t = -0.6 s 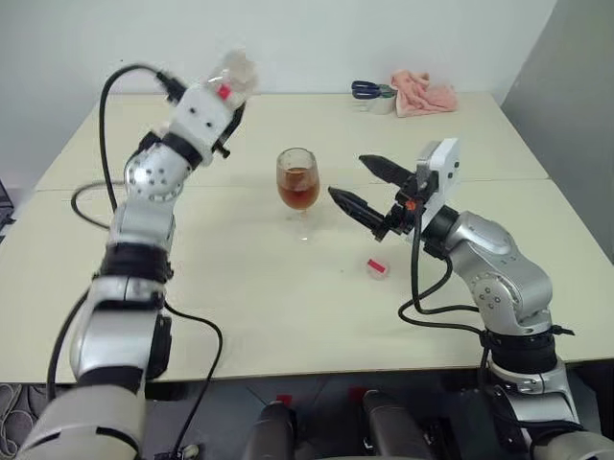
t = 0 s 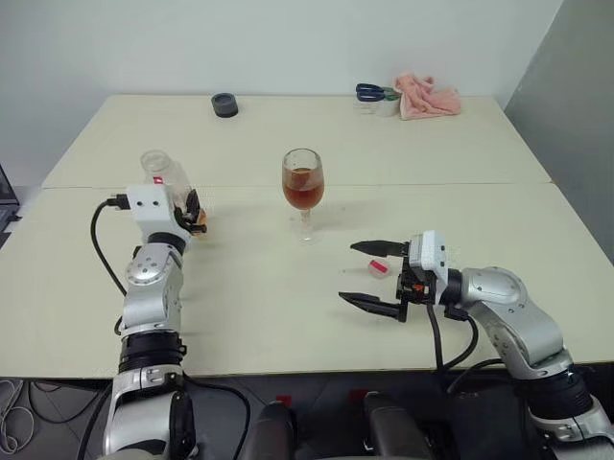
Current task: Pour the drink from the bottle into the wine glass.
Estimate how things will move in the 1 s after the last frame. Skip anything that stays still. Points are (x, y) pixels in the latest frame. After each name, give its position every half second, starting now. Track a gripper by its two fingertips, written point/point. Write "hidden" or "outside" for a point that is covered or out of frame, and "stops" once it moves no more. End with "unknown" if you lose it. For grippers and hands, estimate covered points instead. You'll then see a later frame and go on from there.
clear plastic bottle: (178, 194) (172, 204) (170, 207)
left gripper: (157, 193)/(194, 190) (145, 200)/(200, 197) (132, 220)/(201, 216)

